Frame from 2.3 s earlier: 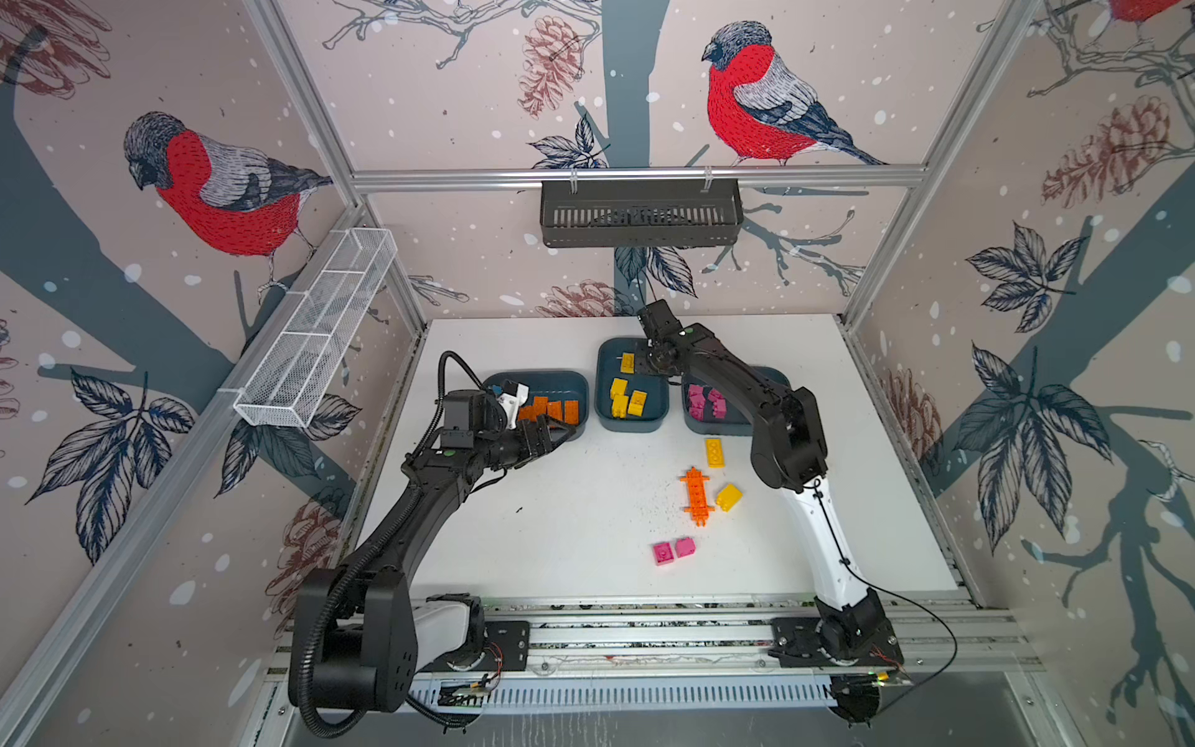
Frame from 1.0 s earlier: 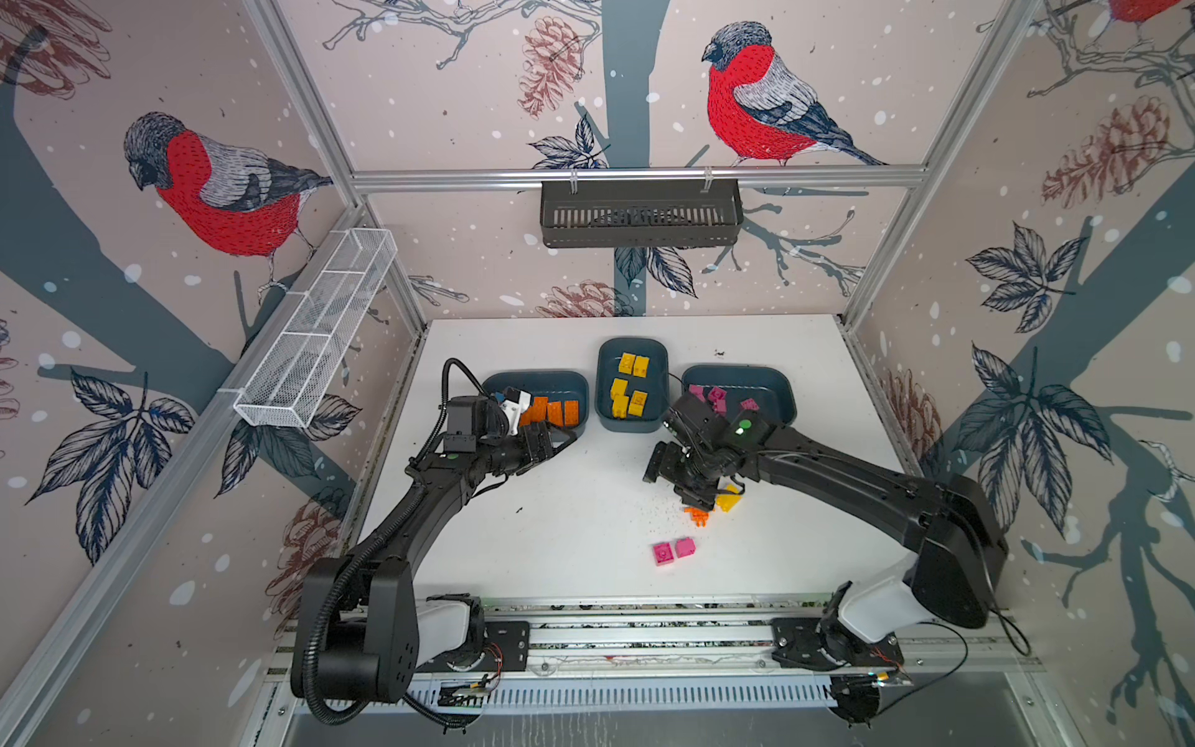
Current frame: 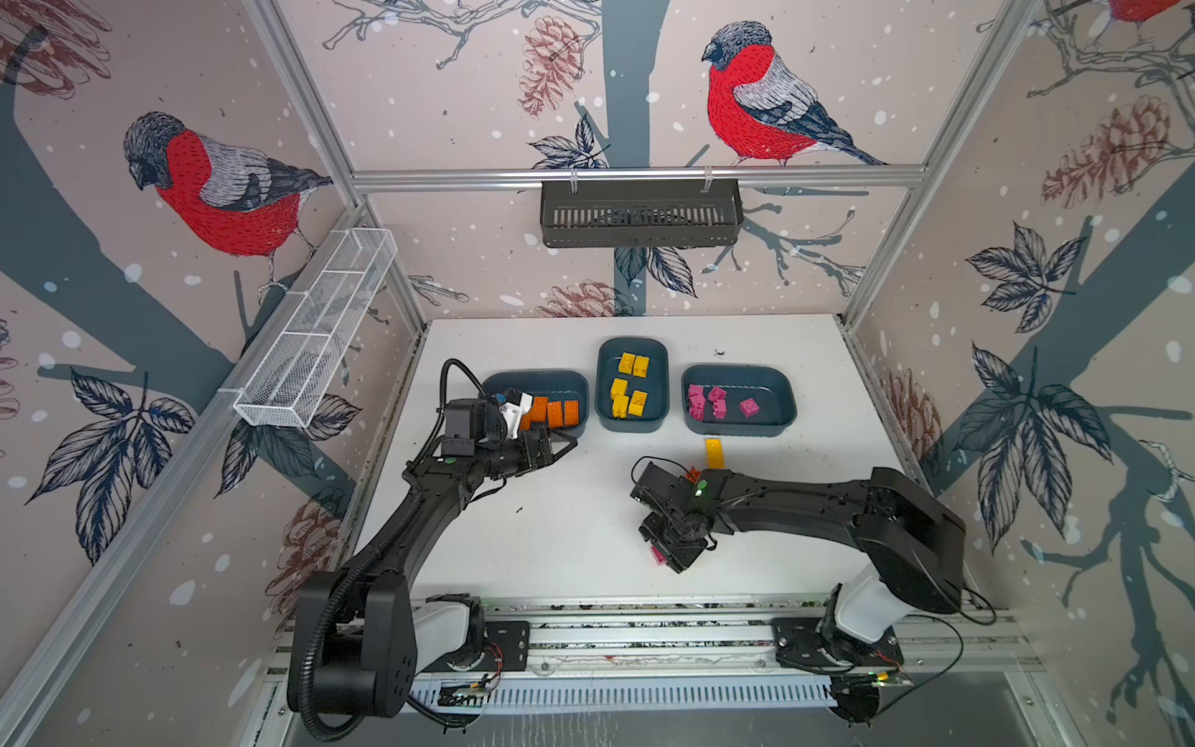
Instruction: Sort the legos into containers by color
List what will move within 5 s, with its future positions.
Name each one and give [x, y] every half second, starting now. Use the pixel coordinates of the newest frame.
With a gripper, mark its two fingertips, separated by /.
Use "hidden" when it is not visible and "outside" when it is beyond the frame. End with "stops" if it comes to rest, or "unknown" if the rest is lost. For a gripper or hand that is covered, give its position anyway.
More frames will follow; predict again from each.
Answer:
pink square lego brick: [663, 553] hidden hidden hidden [734, 394] hidden [734, 394] [734, 394] hidden hidden [734, 394]
robot's left gripper: [552, 451]/[575, 442] [552, 452]/[575, 442] [553, 447]/[576, 437] [556, 439]/[577, 427] [559, 430]/[578, 416] [559, 430]/[578, 415] [561, 431]/[580, 417] [560, 432]/[580, 419] [558, 434]/[578, 421] [557, 434]/[578, 420] [562, 421]/[583, 406]
robot's right gripper: [648, 539]/[668, 561] [648, 534]/[661, 548] [680, 468]/[691, 481] [751, 393]/[762, 405] [726, 378]/[745, 394] [697, 390]/[728, 408] [676, 493]/[713, 514] [680, 525]/[704, 548] [679, 548]/[693, 562] [690, 496]/[699, 505] [745, 405]/[754, 413]

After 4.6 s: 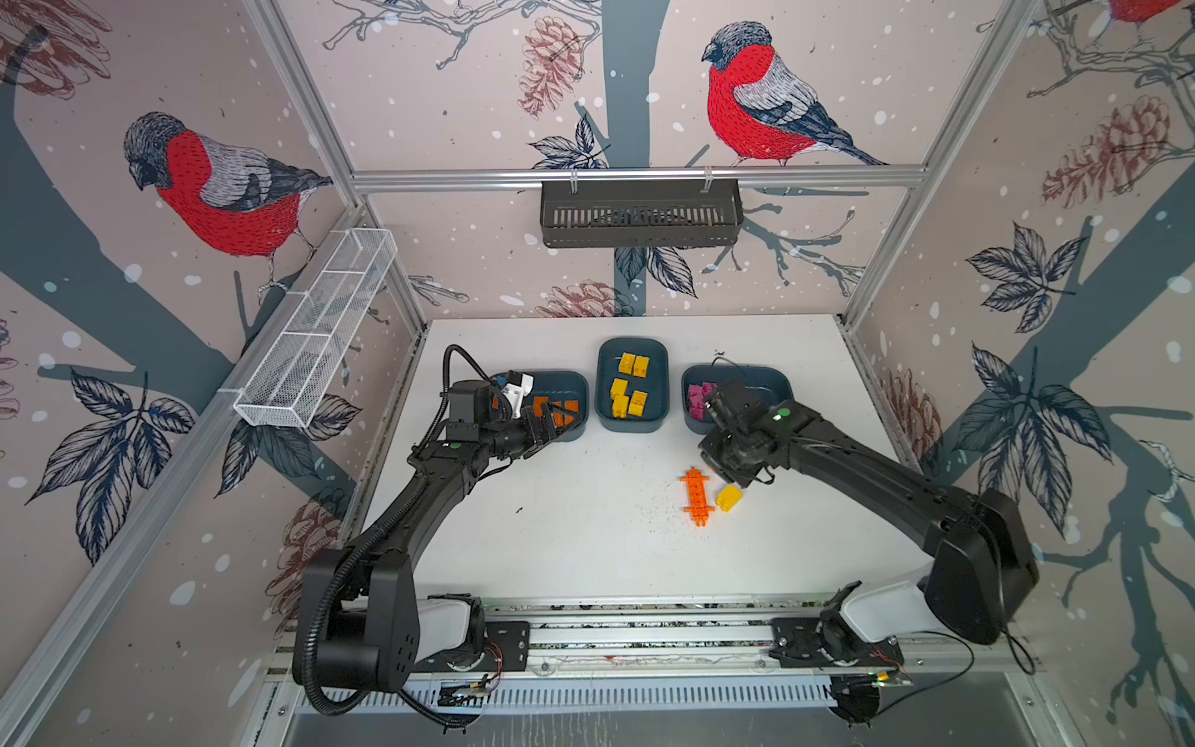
long orange lego piece: [696, 495] [696, 495] [696, 495] [696, 495] [696, 496] [677, 471] [631, 435] [577, 418] [556, 410] stops
robot's left gripper: [559, 432]/[580, 417] [563, 420]/[583, 405] [563, 422]/[583, 407] [564, 424]/[584, 409] [563, 426]/[584, 412] [558, 427]/[579, 412] [523, 420]/[549, 405] [504, 427]/[535, 412] [507, 434]/[537, 420] [520, 434]/[545, 418] [522, 432]/[546, 415]
robot's right gripper: [707, 459]/[716, 468] [742, 405]/[750, 413] [721, 392]/[745, 411] [679, 468]/[709, 470] [682, 494]/[707, 493] [681, 481]/[696, 480] [597, 416]/[611, 415] [553, 391]/[565, 390] [565, 383]/[593, 381] [674, 432]/[709, 431] [700, 451]/[725, 451]

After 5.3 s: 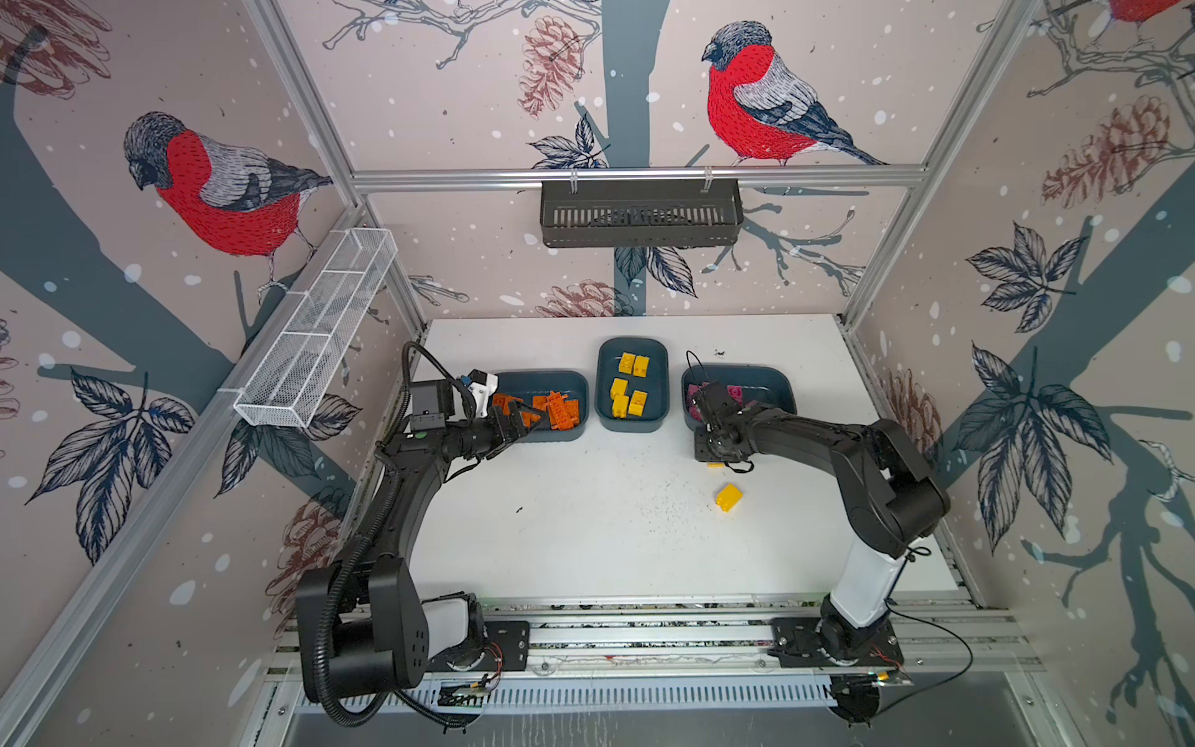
yellow rectangular lego brick: [715, 454] [672, 430] hidden [655, 390] stops
short yellow lego brick: [728, 497] [728, 497] [728, 497] [728, 497] [728, 497] [723, 486] [707, 454] [692, 422] hidden [639, 374] [639, 374]
robot's right gripper: [702, 451]/[719, 451] [661, 426]/[676, 426] [635, 380]/[649, 380] [640, 374]/[666, 376] [658, 393]/[694, 398] [716, 478]/[751, 502] [717, 493]/[733, 507] [682, 418]/[696, 426] [643, 375]/[655, 381] [638, 361]/[664, 371] [712, 368]/[753, 378]

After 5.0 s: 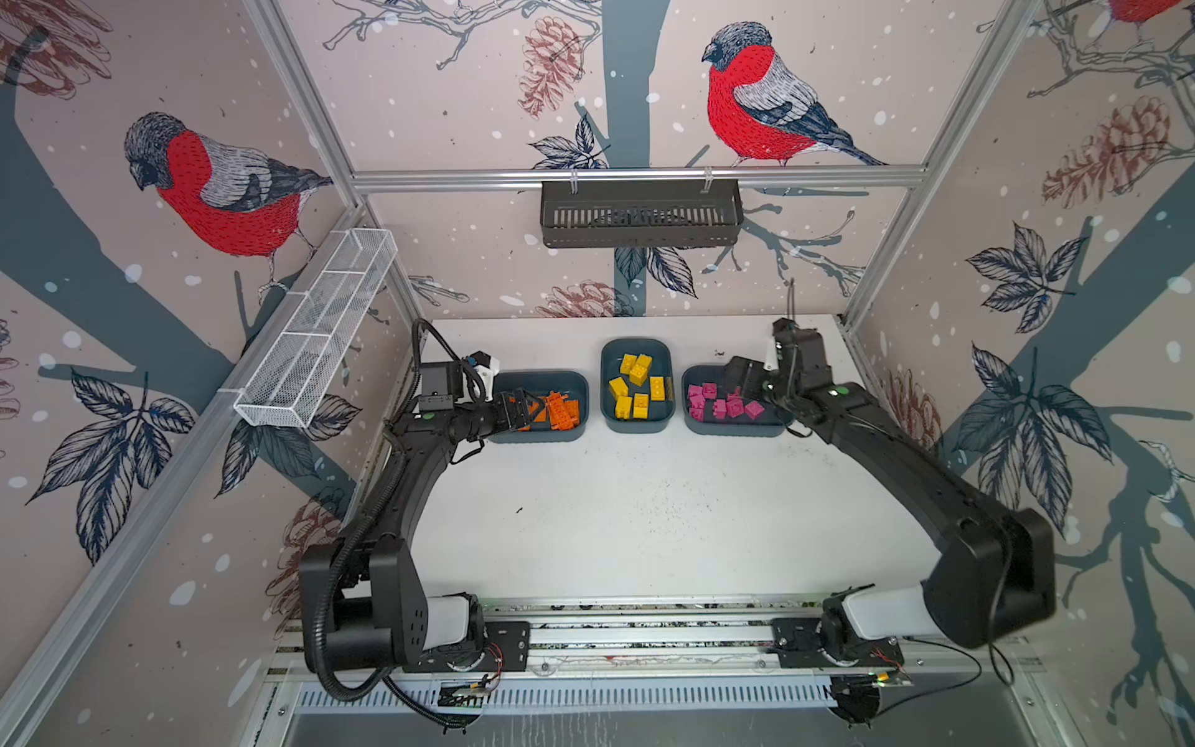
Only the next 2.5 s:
robot's left gripper: [511, 414]/[543, 404] [474, 433]/[516, 426] [470, 422]/[513, 420] stops
robot's right gripper: [722, 371]/[764, 381] [790, 418]/[837, 428] [783, 419]/[830, 424] stops

